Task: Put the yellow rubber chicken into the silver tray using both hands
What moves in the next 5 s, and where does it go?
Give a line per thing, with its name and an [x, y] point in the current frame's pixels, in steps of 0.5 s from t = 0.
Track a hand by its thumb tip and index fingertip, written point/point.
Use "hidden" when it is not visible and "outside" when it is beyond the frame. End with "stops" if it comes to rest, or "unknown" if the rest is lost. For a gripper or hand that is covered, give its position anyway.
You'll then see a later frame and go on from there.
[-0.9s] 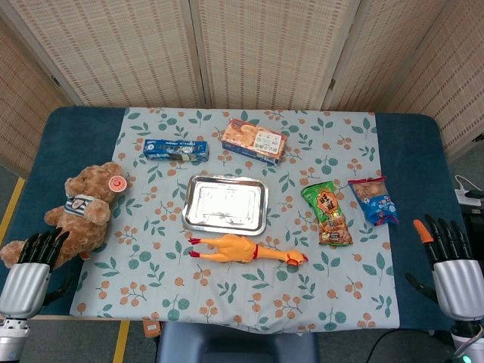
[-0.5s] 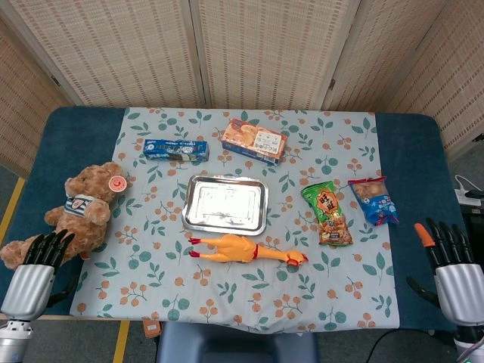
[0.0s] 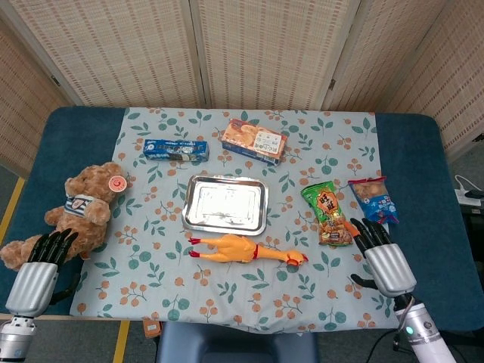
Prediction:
yellow rubber chicken: [244, 250] [244, 250] [244, 250] [239, 248] [232, 241] [223, 241] [211, 242] [201, 242] [196, 244] [195, 239] [194, 237]
left robot hand: [79, 275]/[77, 233] [78, 275]/[74, 232] [73, 275]/[69, 232] [73, 276]/[69, 233] [108, 286]/[113, 240] [150, 277]/[161, 232] [174, 260]/[187, 218] [185, 260]/[198, 217] [189, 257]/[201, 214] [189, 249]/[199, 222] [188, 246]/[196, 225]
right robot hand: [352, 276]/[345, 222] [294, 268]/[288, 234] [276, 265]/[270, 240] [269, 262]/[265, 241] [267, 255]/[264, 233] [260, 254]/[256, 232] [247, 252]/[244, 230] [237, 251]/[233, 229] [232, 249]/[226, 226] [230, 246]/[227, 224] [232, 244]/[229, 223]

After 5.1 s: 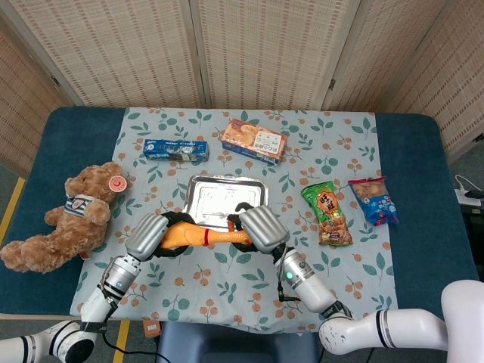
yellow rubber chicken: [194, 237] [198, 240] [198, 236] [197, 231] [200, 236] [203, 237] [221, 222] [236, 204] [236, 201] [235, 210] [235, 216]
left robot hand: [188, 246]/[195, 225] [189, 257]/[196, 216] [187, 249]/[195, 221] [186, 243]/[194, 220] [189, 247]/[196, 224] [188, 257]/[193, 213] [162, 241]/[165, 196] [125, 226]/[122, 181] [111, 227]/[107, 184] [108, 231]/[104, 187] [88, 248]/[82, 203]
right robot hand: [233, 244]/[230, 223] [237, 239]/[234, 219] [238, 237]/[235, 217] [238, 234]/[237, 215] [240, 234]/[238, 214] [243, 234]/[240, 213] [257, 222]/[257, 201] [271, 210]/[273, 190] [267, 210]/[267, 187] [273, 221]/[267, 183] [316, 239]/[309, 190]

